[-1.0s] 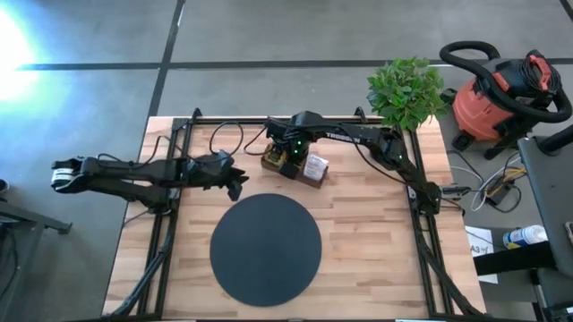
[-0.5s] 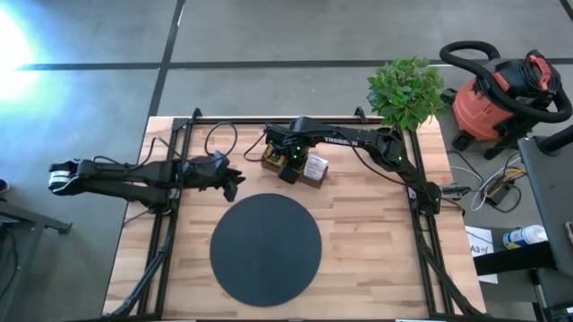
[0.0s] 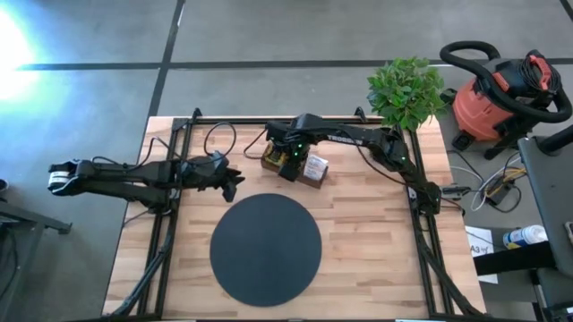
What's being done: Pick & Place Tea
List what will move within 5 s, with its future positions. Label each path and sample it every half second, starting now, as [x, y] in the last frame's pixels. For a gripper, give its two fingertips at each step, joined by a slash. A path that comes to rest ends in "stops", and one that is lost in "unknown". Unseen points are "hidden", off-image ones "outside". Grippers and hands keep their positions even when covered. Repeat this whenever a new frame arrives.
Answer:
robot's left gripper: [241, 173]/[245, 178] [241, 192]/[243, 197] [229, 195]/[227, 201] [227, 185]/[227, 191] stops
robot's right gripper: [293, 169]/[296, 162] [309, 168]/[312, 158] [332, 185]/[336, 177] [344, 191]/[348, 184] [337, 191]/[338, 181] [352, 191]/[353, 182] [351, 201]/[352, 192] [354, 200]/[355, 191] [364, 187]/[364, 177] [367, 206]/[364, 196] [366, 206]/[363, 196]

